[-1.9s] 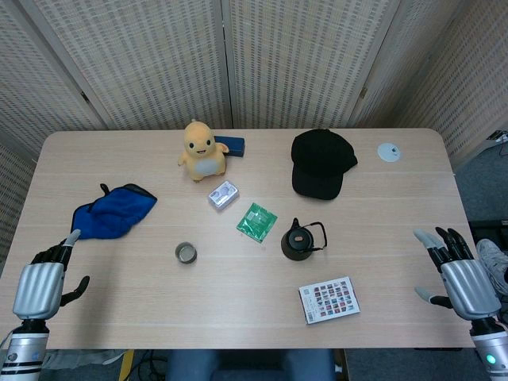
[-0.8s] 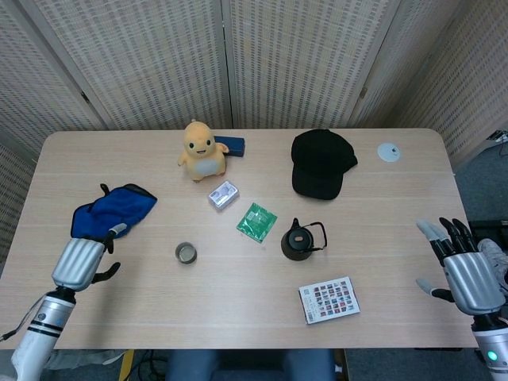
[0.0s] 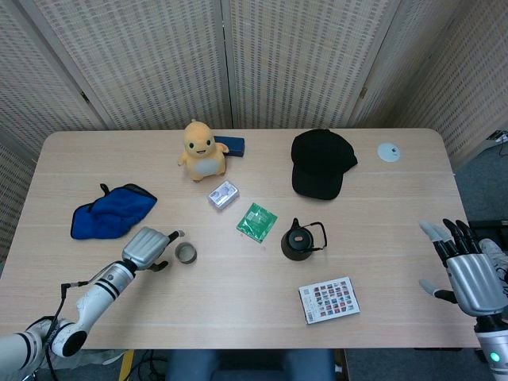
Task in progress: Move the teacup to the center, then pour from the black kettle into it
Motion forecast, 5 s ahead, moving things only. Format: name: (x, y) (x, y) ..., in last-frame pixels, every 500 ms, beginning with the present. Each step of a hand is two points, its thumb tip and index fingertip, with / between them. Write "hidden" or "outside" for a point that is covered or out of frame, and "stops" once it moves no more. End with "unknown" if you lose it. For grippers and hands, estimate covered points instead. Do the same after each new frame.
small dark teacup: (186, 253) (186, 253) (187, 253) (190, 251) (214, 245) (234, 245) (240, 247) stops
left robot hand: (167, 263)/(183, 234) (178, 264)/(194, 237) (180, 264)/(195, 240) (184, 261)/(198, 238) (207, 255)/(222, 233) (227, 254)/(243, 233) (235, 256)/(251, 233) (235, 255)/(252, 230) (221, 246)/(240, 214) (164, 238)/(172, 202) (118, 253)/(120, 214)
right robot hand: (420, 281)/(420, 223) (421, 281)/(423, 223) (425, 282)/(427, 224) (425, 283)/(428, 225) (427, 284)/(429, 226) (431, 286)/(434, 227) (436, 287)/(441, 228) (437, 288)/(443, 229) (436, 287)/(441, 227) (425, 285)/(424, 226) (404, 284)/(395, 229)

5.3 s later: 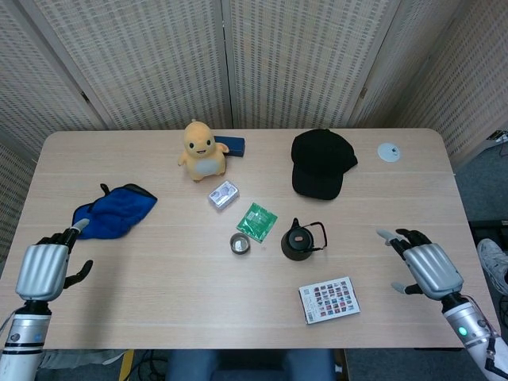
black kettle: (300, 241) (300, 241) (300, 241) (297, 240) (292, 235) (290, 231) (290, 230) (288, 231) (282, 237) stops
left robot hand: (91, 261)/(88, 221) (87, 266)/(82, 226) (81, 268)/(76, 229) (77, 269)/(71, 230) (76, 270)/(70, 231) (75, 271)/(70, 231) (76, 271)/(70, 232) (73, 272)/(67, 233) (69, 273)/(63, 233) (66, 274)/(60, 233) (64, 274)/(57, 234)
right robot hand: (392, 284)/(377, 230) (363, 272)/(346, 221) (340, 260)/(321, 212) (323, 250)/(304, 203) (316, 236)/(299, 189) (315, 225)/(303, 179) (316, 228)/(306, 184) (307, 238)/(297, 195) (295, 245)/(282, 202) (287, 259)/(265, 214) (279, 270)/(250, 224)

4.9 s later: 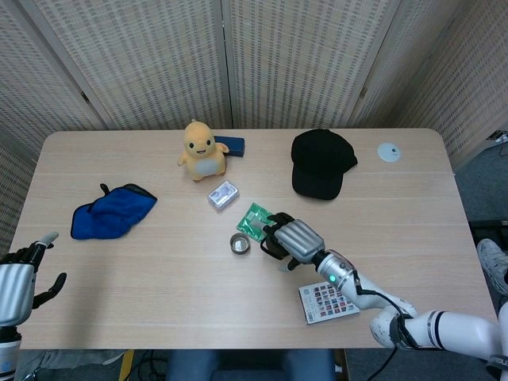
black kettle: (279, 240) (280, 240) (299, 238) (310, 234) stops
right robot hand: (279, 268)/(252, 221) (277, 274)/(246, 232) (298, 273)/(268, 233) (317, 269)/(291, 229) (325, 262)/(312, 229) (325, 265)/(310, 234) (323, 267)/(311, 233) (317, 270)/(314, 233) (314, 269)/(319, 233) (311, 271)/(316, 233) (316, 274)/(316, 237)

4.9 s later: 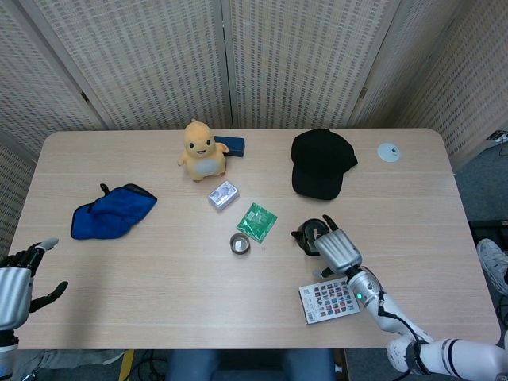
black kettle: (312, 237) (312, 240) (312, 243) (314, 249) (316, 256) (316, 257) (315, 260) (321, 263) (320, 259) (319, 255) (305, 242)
right robot hand: (314, 272)/(315, 235) (322, 279)/(317, 243) (323, 285)/(318, 249) (321, 287)/(319, 252) (319, 284)/(317, 252) (312, 272)/(312, 250) (306, 264)/(315, 243) (308, 263)/(319, 243) (309, 260)/(319, 242) (304, 250)/(315, 239) (290, 240)/(298, 230)

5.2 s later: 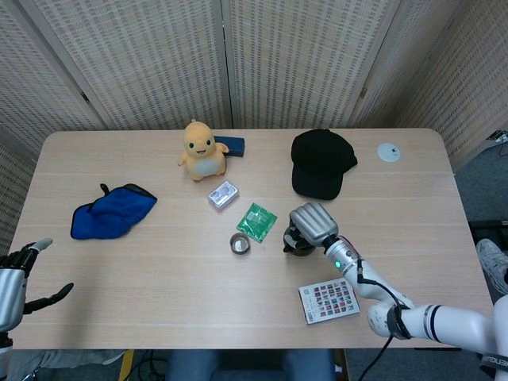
black kettle: (301, 237) (289, 233) (277, 224) (266, 221) (261, 218) (258, 217) (255, 216) (255, 215) stops
left robot hand: (72, 284)/(52, 240) (69, 285)/(48, 240) (66, 286)/(44, 242) (62, 288)/(38, 245) (60, 291)/(36, 248) (60, 293)/(35, 250) (59, 294)/(34, 251) (65, 294)/(41, 251) (79, 301)/(64, 256) (85, 306)/(75, 261) (84, 308)/(75, 263)
right robot hand: (286, 237)/(292, 227) (271, 230)/(276, 221) (261, 221)/(264, 213) (248, 222)/(248, 213) (241, 222)/(244, 211) (237, 223)/(241, 210) (233, 224)/(239, 209) stops

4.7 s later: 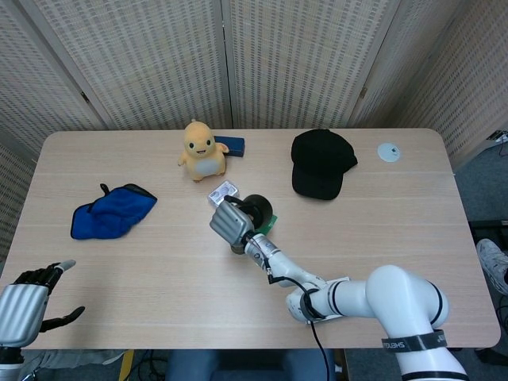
black kettle: (253, 212) (252, 211) (252, 212) (253, 214) (258, 218) (281, 225) (299, 229) (305, 230) (310, 231) stops
right robot hand: (232, 223)/(237, 207) (230, 223)/(235, 207) (230, 223)/(235, 207) (231, 223)/(236, 208) (239, 223)/(242, 211) (264, 224)/(268, 213) (286, 230)/(292, 216) (300, 239)/(305, 219) (305, 242)/(308, 222) (308, 244)/(308, 222) (310, 243)/(305, 211)

